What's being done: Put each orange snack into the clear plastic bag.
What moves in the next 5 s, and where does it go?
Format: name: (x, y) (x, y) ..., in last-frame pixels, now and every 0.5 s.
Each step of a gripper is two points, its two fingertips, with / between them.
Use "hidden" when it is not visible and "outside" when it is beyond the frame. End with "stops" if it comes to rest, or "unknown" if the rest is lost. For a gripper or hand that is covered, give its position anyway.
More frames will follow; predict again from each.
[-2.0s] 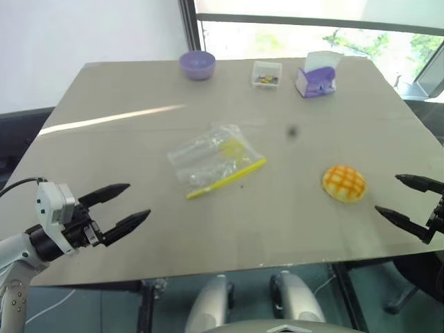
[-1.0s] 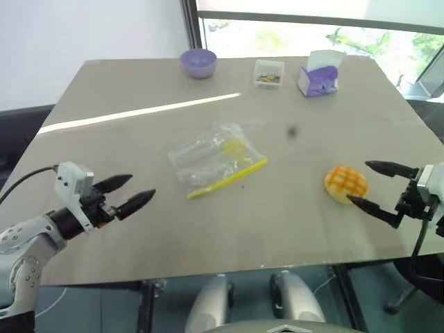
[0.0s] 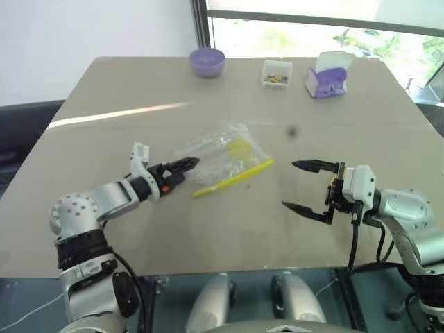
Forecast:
clear plastic bag with yellow zipper: (223, 158) (236, 155) (240, 147) (240, 140) (239, 149) (242, 149) (253, 146) (256, 137) (250, 130) (246, 130) (240, 129)
left gripper: (185, 177)/(200, 160) (204, 175)/(212, 165) (207, 155)/(211, 150) (204, 134)/(207, 130) (192, 148)/(197, 141) (203, 167)/(210, 156) (220, 167)/(231, 153) (228, 146)/(233, 140) (227, 128)/(229, 125) (225, 128)/(228, 125) (219, 128)/(221, 125)
right gripper: (291, 163)/(282, 202) (293, 165)/(282, 202) (285, 156)/(272, 191) (274, 143)/(260, 169) (273, 154)/(266, 168) (288, 153)/(273, 183) (303, 155)/(284, 188) (311, 150)/(289, 182) (305, 139)/(285, 169) (292, 130)/(275, 157) (276, 144)/(275, 148)

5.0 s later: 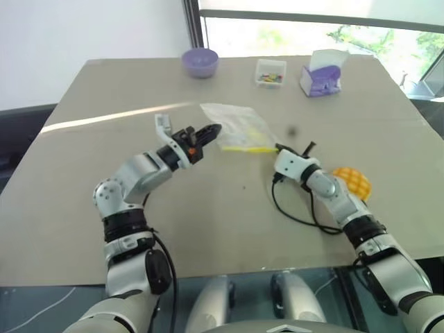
clear plastic bag with yellow zipper: (240, 129) (232, 139) (221, 140) (219, 139) (220, 140) (228, 140) (232, 142) (233, 141) (229, 141) (222, 144) (219, 147)
round orange bun: (349, 185) (345, 183) (345, 182) stops
left gripper: (219, 128)/(221, 125) (177, 139)/(196, 143) (197, 144)/(211, 168) (203, 151)/(209, 162) (206, 158)/(209, 162) (201, 148)/(203, 151) (201, 142)/(202, 144) (204, 142)/(205, 145) (208, 146)/(209, 149) (211, 160)/(212, 164) (207, 169)/(209, 172)
right gripper: (276, 144)/(275, 148) (271, 131)/(271, 136) (261, 132)/(259, 136) (255, 133)/(253, 137) (254, 131)/(251, 135) (262, 127)/(253, 140) (261, 134)/(259, 138) (235, 136)/(233, 140) (234, 143)/(233, 147) (232, 154)/(231, 158) (230, 158)/(228, 162)

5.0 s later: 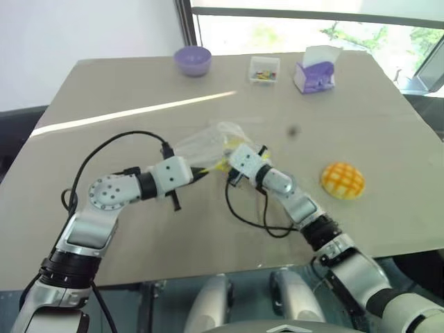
clear plastic bag with yellow zipper: (219, 147) (216, 144) (219, 141) (224, 138) (232, 136) (241, 143) (246, 147) (249, 150) (252, 153) (248, 157) (247, 158)
round orange bun: (343, 180) (342, 181) (342, 182) (344, 183) (343, 183) (343, 179) (337, 175) (309, 166) (281, 158) (268, 167) (254, 162)
left gripper: (207, 169)/(209, 172) (200, 163)/(202, 166) (200, 160)/(202, 163) (203, 156)/(205, 159) (208, 155)/(211, 157) (211, 153)/(214, 157) (214, 153)/(217, 157) (223, 160)/(225, 164) (231, 167)/(233, 171) (235, 174)/(237, 178) (237, 176)/(239, 180)
right gripper: (230, 158)/(228, 162) (233, 156)/(232, 160) (264, 149)/(253, 161) (305, 145)/(285, 162) (346, 153)/(318, 170) (348, 166)/(330, 177) (343, 172)/(332, 180) (316, 163)/(305, 172) (288, 154)/(278, 165) (276, 164)/(267, 171) (264, 158)/(255, 166)

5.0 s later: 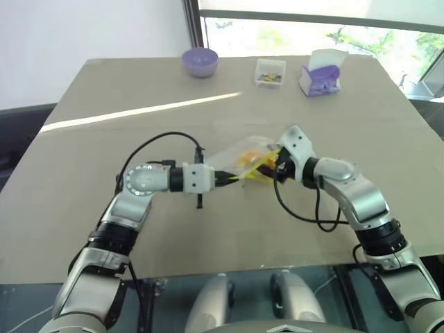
clear plastic bag with yellow zipper: (247, 158) (245, 148) (247, 147) (249, 146) (253, 142) (257, 135) (266, 114) (258, 154) (254, 158) stops
round orange bun: (254, 162) (254, 155) (254, 152) (255, 149) (258, 145) (263, 139) (268, 114) (262, 157) (259, 160) stops
left gripper: (237, 176)/(239, 180) (227, 152)/(230, 156) (227, 148)/(230, 152) (227, 143)/(231, 147) (227, 134)/(231, 138) (225, 119)/(229, 123) (232, 94)/(233, 98) (228, 158)/(229, 162) (226, 164)/(227, 168) (228, 160)/(229, 164) (230, 158)/(231, 162)
right gripper: (264, 158)/(255, 166) (283, 146)/(273, 162) (290, 143)/(279, 165) (298, 141)/(285, 167) (298, 128)/(291, 151) (302, 115)/(301, 123) (316, 96)/(315, 101) (298, 158)/(293, 170) (275, 147)/(267, 170) (235, 157)/(234, 171) (230, 157)/(229, 169)

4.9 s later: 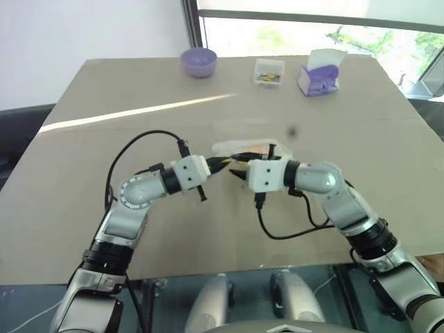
clear plastic bag with yellow zipper: (254, 156) (254, 156) (254, 155) (254, 155) (254, 155) (255, 155) (259, 158) (258, 157) (257, 155) (247, 156) (244, 156)
round orange bun: (259, 160) (259, 160) (259, 160) (259, 160) (259, 160) (261, 160) (265, 162) (264, 161) (263, 160) (253, 160) (249, 160)
left gripper: (230, 157)/(231, 162) (230, 159)/(230, 162) (230, 157)/(230, 162) (230, 157)/(231, 161) (230, 156)/(231, 160) (232, 158)/(232, 162) (238, 164)/(237, 168) (235, 166)/(235, 169) (232, 167)/(232, 171) (219, 163)/(220, 166) (216, 161)/(216, 165)
right gripper: (230, 156)/(229, 170) (231, 159)/(231, 164) (234, 149)/(232, 166) (234, 151)/(232, 164) (233, 154)/(232, 162) (236, 157)/(235, 163) (251, 165)/(251, 170) (266, 163)/(266, 168) (282, 161)/(282, 165) (262, 158)/(260, 169) (247, 158)/(246, 170)

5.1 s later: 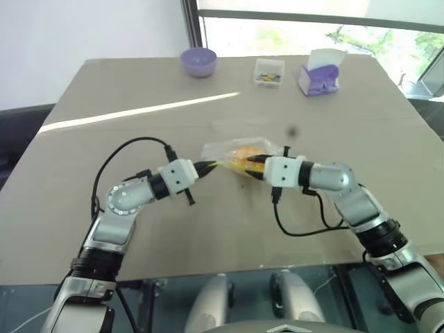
clear plastic bag with yellow zipper: (244, 156) (244, 155) (247, 156) (246, 157) (246, 157) (243, 157) (242, 157) (241, 155) (248, 102) (253, 132) (253, 160)
round orange bun: (249, 160) (249, 160) (253, 161) (252, 162) (253, 162) (250, 161) (249, 161) (248, 160) (251, 110) (259, 134) (257, 155)
left gripper: (216, 162)/(216, 165) (216, 162)/(218, 166) (221, 166)/(221, 170) (222, 168)/(222, 172) (221, 169)/(221, 173) (215, 163)/(216, 166) (214, 162)/(215, 166) (214, 159)/(214, 163) (210, 75)/(213, 78) (224, 146)/(226, 150) (200, 160)/(218, 181)
right gripper: (246, 158)/(245, 171) (246, 162)/(245, 167) (251, 166)/(250, 171) (271, 166)/(270, 171) (283, 167)/(282, 172) (298, 167)/(293, 182) (289, 162)/(282, 184) (280, 164)/(280, 168) (295, 76)/(293, 81) (298, 141)/(298, 145) (318, 158)/(302, 184)

